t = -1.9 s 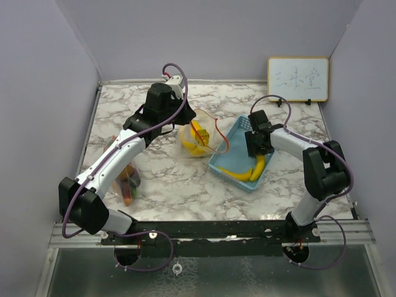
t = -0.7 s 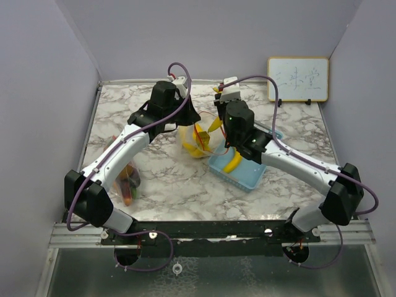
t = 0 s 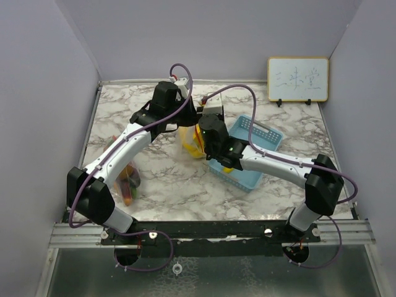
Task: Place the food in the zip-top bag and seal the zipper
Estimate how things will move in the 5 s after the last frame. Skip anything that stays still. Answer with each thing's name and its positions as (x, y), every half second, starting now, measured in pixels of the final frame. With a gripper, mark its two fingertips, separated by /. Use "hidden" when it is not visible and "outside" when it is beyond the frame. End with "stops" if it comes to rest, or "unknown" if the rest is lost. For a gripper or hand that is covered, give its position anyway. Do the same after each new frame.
yellow banana: (202, 126) (213, 148) (210, 147) (209, 149) (209, 150) (209, 150) (206, 149) (202, 149) (201, 149) (200, 147) (196, 146)
yellow banana: (235, 159) (235, 159) (235, 158) (237, 160) (240, 149) (224, 105) (211, 115) (208, 142) (213, 135) (213, 135) (209, 104)
curved yellow banana: (189, 145) (187, 144) (184, 142) (184, 143) (184, 144) (184, 144) (183, 142) (182, 141) (182, 139) (181, 138) (180, 144)
short yellow toy food: (200, 135) (202, 136) (198, 131) (196, 132) (196, 133) (197, 136) (197, 136) (194, 137) (198, 133) (198, 131) (188, 130)
robot's left gripper: (201, 119)/(201, 119) (201, 119)/(201, 119) (194, 111)/(194, 111) (193, 116)/(193, 116) (193, 117)/(193, 117) (197, 118)/(197, 118) (198, 118)/(198, 118) (198, 118)/(199, 118) (199, 115)/(199, 115) (199, 115)/(199, 115) (182, 116)/(182, 116)
robot's right gripper: (206, 111)/(215, 110) (223, 115)/(242, 115) (243, 146)/(259, 147) (233, 158)/(245, 157) (241, 144)/(248, 144) (225, 101)/(233, 100) (208, 104)/(215, 104) (204, 117)/(223, 116) (229, 130)/(243, 131) (222, 141)/(230, 142) (215, 111)/(216, 111)

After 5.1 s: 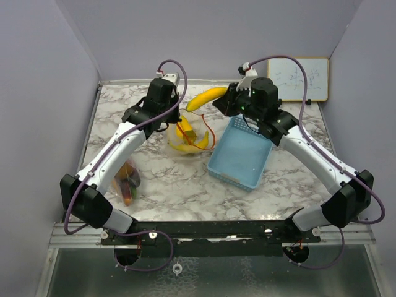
clear zip-top bag with red zipper: (191, 134) (191, 132) (191, 131) (188, 132) (188, 132) (188, 132) (198, 125) (200, 129) (203, 129) (205, 131) (209, 130)
yellow banana: (196, 146) (197, 144) (199, 142) (190, 144) (189, 145) (188, 145) (201, 139) (205, 140) (208, 139) (211, 141) (214, 139)
yellow banana: (209, 97) (206, 107) (203, 118) (194, 129) (194, 129) (194, 129) (200, 123) (200, 127) (204, 127) (206, 128) (211, 127)
curved yellow banana: (180, 146) (178, 142) (176, 138) (175, 138) (174, 139) (174, 138) (201, 131) (202, 137) (204, 136) stops
short yellow toy food: (185, 129) (188, 129) (192, 129) (189, 129) (190, 129) (190, 129) (195, 129) (197, 133) (200, 132) (201, 131) (206, 128)
robot's left gripper: (178, 114)/(178, 114) (182, 107)/(182, 107) (188, 113)/(188, 113) (185, 114)/(186, 114) (189, 115)/(189, 115) (188, 114)/(189, 114) (185, 115)/(185, 115) (189, 132)/(189, 132) (194, 125)/(194, 125) (195, 125)/(196, 125) (182, 111)/(201, 113)
robot's right gripper: (214, 103)/(215, 103) (222, 118)/(224, 117) (224, 115)/(225, 115) (192, 125)/(207, 121) (203, 126)/(219, 123) (211, 137)/(224, 136) (208, 120)/(209, 120) (201, 117)/(204, 116) (193, 102)/(206, 99) (198, 103)/(204, 102) (197, 103)/(198, 102)

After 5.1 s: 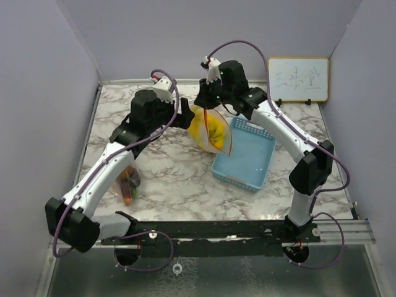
clear zip-top bag with red zipper: (210, 129) (207, 136) (205, 143) (205, 144) (203, 146) (200, 155) stops
yellow banana: (215, 138) (202, 150) (200, 158) (199, 160) (200, 163) (203, 174) stops
yellow banana: (212, 127) (199, 139) (197, 148) (196, 150) (195, 154) (195, 165) stops
curved yellow banana: (204, 134) (190, 147) (187, 156) (186, 157) (185, 161) (184, 171) stops
short yellow toy food: (207, 127) (196, 132) (198, 140) (197, 141) (194, 145) (191, 157) stops
robot's left gripper: (173, 108)/(194, 114) (168, 116)/(184, 134) (181, 117)/(193, 135) (191, 130)/(193, 132) (189, 134)/(189, 134) (186, 145)/(186, 145) (185, 146)/(185, 146) (185, 146)/(185, 146) (183, 144)/(184, 146) (186, 135)/(186, 136) (186, 134)/(186, 134)
robot's right gripper: (195, 103)/(196, 102) (189, 114)/(189, 112) (190, 127)/(190, 126) (190, 129)/(190, 128) (193, 118)/(198, 107) (186, 120)/(189, 109) (182, 128)/(181, 120) (183, 133)/(182, 127) (182, 132)/(182, 131) stops

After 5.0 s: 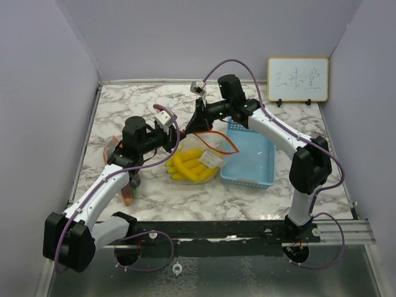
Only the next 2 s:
clear zip-top bag with red zipper: (200, 157) (194, 148) (184, 145) (184, 142) (185, 131)
yellow banana: (202, 174) (194, 161) (187, 159) (191, 157) (197, 150)
yellow banana: (192, 165) (186, 152) (180, 151) (180, 149) (184, 143)
curved yellow banana: (183, 170) (176, 159) (170, 158) (170, 156) (173, 146)
short yellow toy food: (189, 156) (183, 145) (176, 142) (174, 142) (181, 136)
robot's left gripper: (186, 134)/(186, 134) (175, 129)/(175, 129) (158, 124)/(158, 124) (157, 125)/(158, 126) (136, 124)/(159, 121)
robot's right gripper: (185, 131)/(185, 131) (191, 131)/(192, 130) (213, 137)/(213, 136) (221, 135)/(226, 132) (216, 126)/(235, 118)

